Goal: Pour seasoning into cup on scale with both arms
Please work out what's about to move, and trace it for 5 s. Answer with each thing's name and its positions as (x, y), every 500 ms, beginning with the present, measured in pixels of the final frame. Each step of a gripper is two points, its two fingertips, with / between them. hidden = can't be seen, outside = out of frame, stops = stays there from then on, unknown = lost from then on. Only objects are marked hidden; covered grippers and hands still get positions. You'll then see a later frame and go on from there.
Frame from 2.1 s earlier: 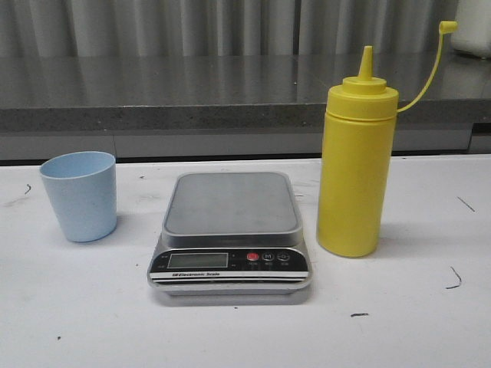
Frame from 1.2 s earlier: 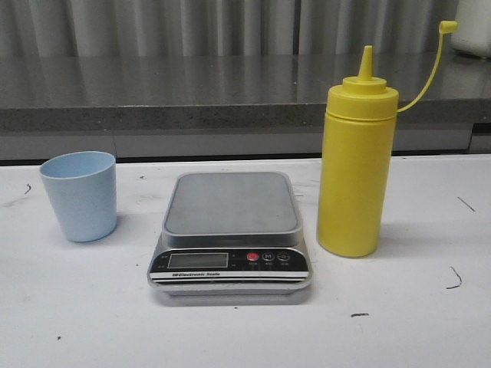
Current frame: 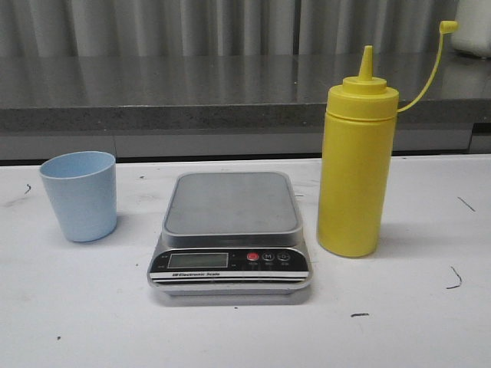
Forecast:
light blue plastic cup: (80, 196) (80, 196) (80, 196) (80, 196) (80, 196) (80, 194) (81, 178) (148, 100) (218, 135) (222, 157) (222, 158)
robot's left gripper: outside outside outside outside/(25, 120) (35, 173)/(78, 176) (52, 183)/(72, 184) (55, 158)/(57, 158) (139, 58)/(140, 58) (202, 130)/(203, 130) (198, 139)/(213, 141) (161, 72)/(194, 76)

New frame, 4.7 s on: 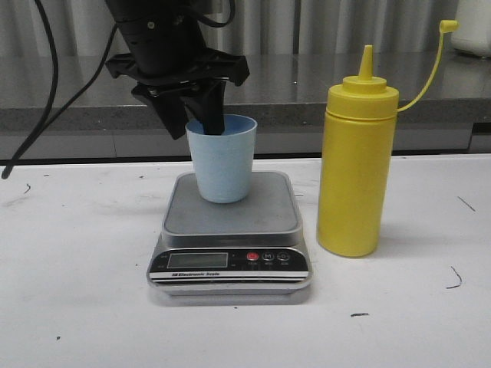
robot's left gripper: (192, 136)/(220, 140) (121, 42)/(155, 45) outside outside stops
robot's right gripper: outside outside outside outside outside outside (447, 129)/outside (366, 184)/(421, 169) (331, 186)/(382, 175) (314, 191)/(363, 182) (311, 179)/(352, 172)

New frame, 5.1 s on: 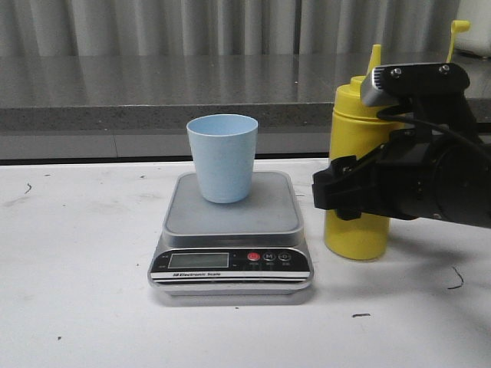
yellow squeeze bottle: (364, 163) (404, 87) (377, 75) (347, 75) (352, 77) (365, 61) (407, 52) (450, 87) (429, 119) (411, 127) (409, 135)
robot's right gripper: (313, 179)/(355, 171) (363, 114)/(404, 100) (355, 83)/(379, 53) (342, 106)/(339, 67) (348, 101)/(334, 64) (342, 101)/(332, 62) (385, 70)/(419, 46) (400, 121)/(443, 108) (378, 144)/(419, 136) (362, 145)/(401, 139) (360, 158)/(399, 152)

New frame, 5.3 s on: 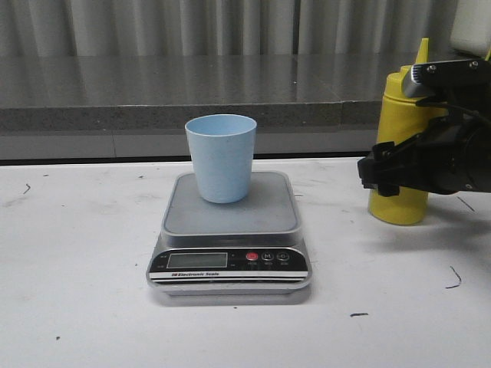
robot's right gripper: (359, 170)/(403, 162) (377, 186)/(425, 179) (456, 239)/outside outside outside stops

